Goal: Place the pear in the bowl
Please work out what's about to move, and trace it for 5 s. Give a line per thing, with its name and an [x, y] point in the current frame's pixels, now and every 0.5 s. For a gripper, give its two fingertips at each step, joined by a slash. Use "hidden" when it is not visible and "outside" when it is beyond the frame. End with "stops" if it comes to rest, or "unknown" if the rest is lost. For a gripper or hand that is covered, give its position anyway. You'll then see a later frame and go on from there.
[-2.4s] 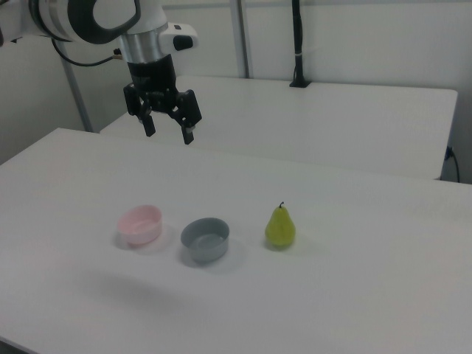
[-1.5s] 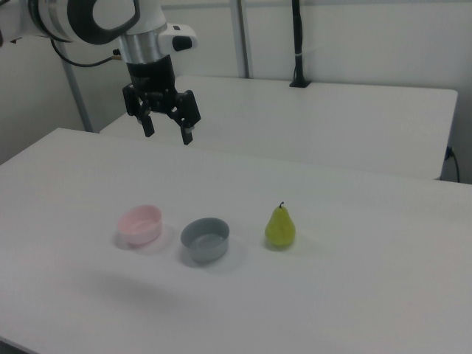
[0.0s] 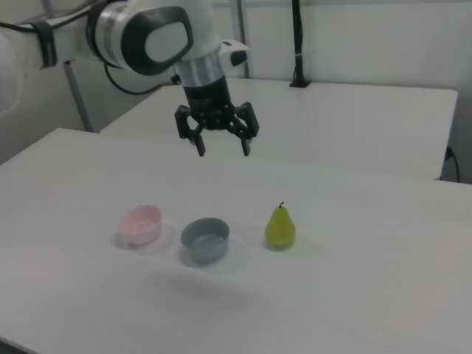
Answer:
green pear: [280, 228] [280, 228] [280, 228] [280, 228] [280, 228] [280, 227] [280, 226] [272, 214] [244, 192] [207, 168] [169, 144]
gripper: [246, 153]/[205, 154] [270, 174]/[231, 174] [278, 196]/[242, 192] [291, 211]/[256, 207] [296, 224]/[262, 219] [296, 230]/[266, 226] [293, 230]/[269, 226] [287, 220]/[263, 217] [272, 193]/[245, 190] [230, 162]/[201, 158] [186, 139]/[158, 137]

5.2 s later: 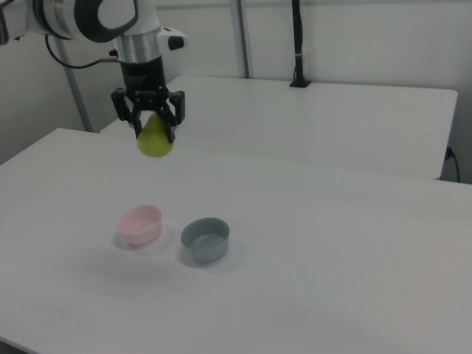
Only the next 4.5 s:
green pear: [155, 135] [145, 161] [137, 187] [141, 205] [143, 212] [143, 215] stops
gripper: [170, 141]/[142, 139] [155, 161]/[130, 159] [150, 192]/[127, 189] [154, 209]/[133, 207] [153, 218]/[131, 216] [156, 219]/[128, 217] [158, 202]/[128, 198] [161, 172]/[130, 166] [171, 152]/[140, 143] [184, 141]/[148, 134]

